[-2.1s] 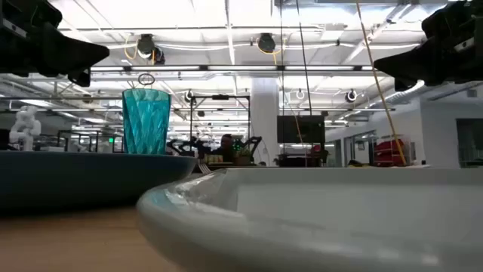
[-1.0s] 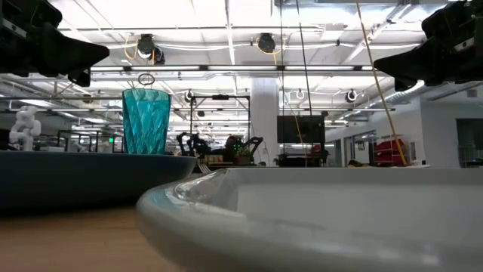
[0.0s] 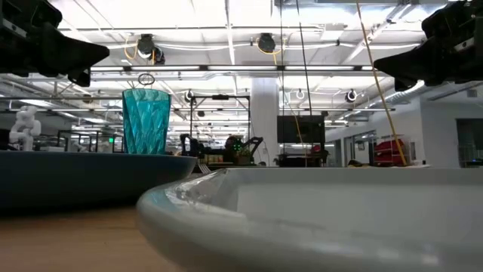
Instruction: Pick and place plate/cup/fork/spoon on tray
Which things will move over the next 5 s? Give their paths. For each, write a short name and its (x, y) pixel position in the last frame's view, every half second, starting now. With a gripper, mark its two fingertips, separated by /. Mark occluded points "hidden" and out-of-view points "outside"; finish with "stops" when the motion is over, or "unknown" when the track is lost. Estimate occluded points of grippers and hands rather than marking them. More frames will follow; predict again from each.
robot's left gripper: (107, 50)/(106, 49) (107, 50)/(106, 49) (107, 50)/(106, 49) (107, 50)/(106, 49) (107, 50)/(106, 49) (107, 50)/(106, 49) (107, 47)/(106, 46) outside outside outside outside
robot's right gripper: (379, 71)/(379, 71) (379, 71)/(379, 71) (379, 71)/(379, 71) (379, 71)/(379, 71) (379, 71)/(379, 71) (379, 71)/(379, 71) (379, 71)/(379, 71) (379, 71)/(379, 71) (379, 70)/(379, 70) (379, 70)/(379, 70) (385, 34)/(385, 34)

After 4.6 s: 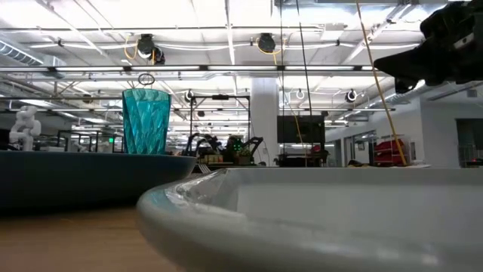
teal faceted cup: (146, 130) (146, 130) (146, 130) (146, 130) (146, 130) (146, 130) (146, 130) (146, 130) (146, 130) (155, 107) (167, 78)
robot's left gripper: outside outside outside (158, 4)/(158, 2) (168, 47)/(172, 44) (178, 73)/(184, 72) (163, 79)/(169, 79) (138, 81)/(143, 78) (141, 99)/(144, 97) (144, 112)/(143, 112) (158, 77)/(158, 77)
robot's right gripper: (379, 69)/(379, 69) (384, 20)/(384, 20) outside (308, 15)/(308, 15) (317, 36)/(317, 36) (320, 40)/(320, 40) (330, 34)/(330, 34) (332, 33)/(332, 33) (332, 33)/(332, 33) (332, 34)/(332, 34) (336, 39)/(336, 39)

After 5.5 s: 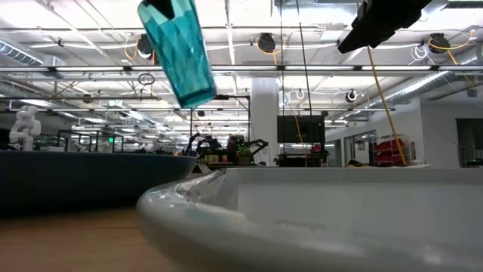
teal faceted cup: (180, 50) (232, 40) (293, 32) (293, 68) (289, 95) (280, 105) (285, 110) stops
robot's left gripper: (174, 17)/(174, 16) outside outside (277, 39)/(277, 38) (269, 57)/(268, 57) (269, 68)/(267, 68) (289, 66)/(283, 62) (287, 33)/(283, 27) outside outside outside
robot's right gripper: (343, 50)/(343, 50) (343, 52)/(343, 52) (385, 84)/(385, 84) (396, 80)/(396, 80) (398, 82)/(398, 82) (398, 82)/(398, 82) (394, 78)/(394, 78) (391, 75)/(391, 75) (380, 66)/(380, 66) (381, 85)/(381, 85) (408, 85)/(408, 85)

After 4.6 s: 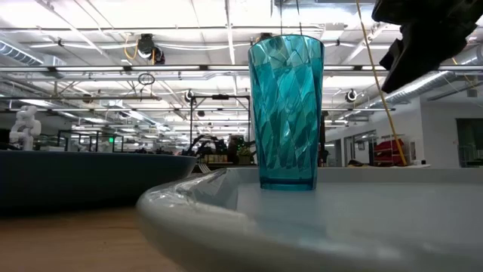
dark blue plate: (72, 180) (72, 180) (72, 180) (72, 180) (69, 163) (66, 145) (68, 119) (89, 68) (121, 37) (174, 11) (255, 3)
robot's left gripper: outside outside (143, 72)/(161, 58) (114, 153)/(133, 161) (86, 195)/(95, 215) (55, 198)/(53, 201) outside outside outside outside outside
robot's right gripper: (387, 89)/(387, 89) (414, 82)/(414, 82) (448, 60)/(448, 60) (426, 55)/(426, 55) (407, 48)/(407, 48) (410, 47)/(410, 47) (405, 34)/(405, 34) (404, 30)/(404, 30) (403, 29)/(403, 29) (403, 28)/(403, 28) outside

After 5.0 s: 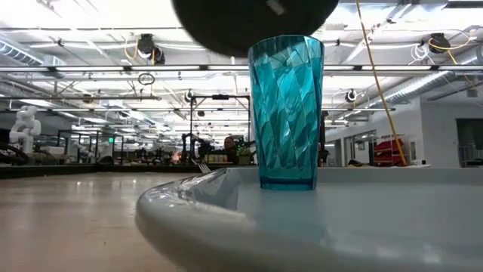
dark blue plate: (255, 3) (267, 9) (278, 14) (283, 17) (292, 19) (336, 43) (398, 77) (431, 92) (441, 99) (442, 107) (441, 137)
robot's left gripper: outside (228, 7)/(228, 8) (237, 22)/(237, 22) (238, 24)/(238, 24) (246, 18)/(243, 21) outside outside outside outside stops
robot's right gripper: outside outside outside (330, 20)/(325, 12) (332, 28)/(331, 27) (343, 27)/(343, 27) (432, 55)/(432, 55) outside outside outside outside

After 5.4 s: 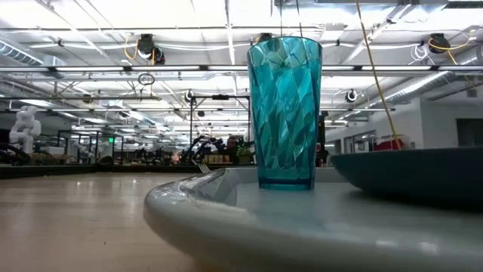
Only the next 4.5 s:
dark blue plate: (439, 175) (439, 175) (446, 175) (451, 175) stops
robot's left gripper: outside outside outside outside outside (209, 40)/(214, 45) (211, 89)/(219, 92) (220, 103)/(231, 102) (230, 126)/(241, 125) (230, 154)/(241, 153)
robot's right gripper: outside outside outside outside (476, 40)/(469, 46) (427, 79)/(423, 81) (422, 119)/(418, 119) (411, 117)/(408, 118) (396, 107)/(394, 106) (388, 97)/(385, 95)

